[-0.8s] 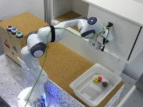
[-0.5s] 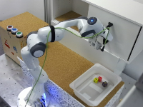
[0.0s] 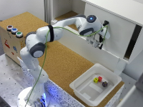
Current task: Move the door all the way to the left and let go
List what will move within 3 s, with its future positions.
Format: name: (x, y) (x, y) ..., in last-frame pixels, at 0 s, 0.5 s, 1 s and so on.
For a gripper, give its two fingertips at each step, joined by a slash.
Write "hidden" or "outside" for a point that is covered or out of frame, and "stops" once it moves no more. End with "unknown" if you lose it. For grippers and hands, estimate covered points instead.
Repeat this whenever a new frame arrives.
white sliding cabinet door with black handle: (106, 30) (100, 27) (93, 24) (87, 21) (81, 18) (76, 15) (72, 13)
gripper: (102, 35)/(100, 34) (96, 32)/(94, 31) (89, 28)/(87, 27) (83, 25)/(81, 25) (77, 22)/(75, 21) (74, 21)/(72, 20) (68, 18)/(66, 17)

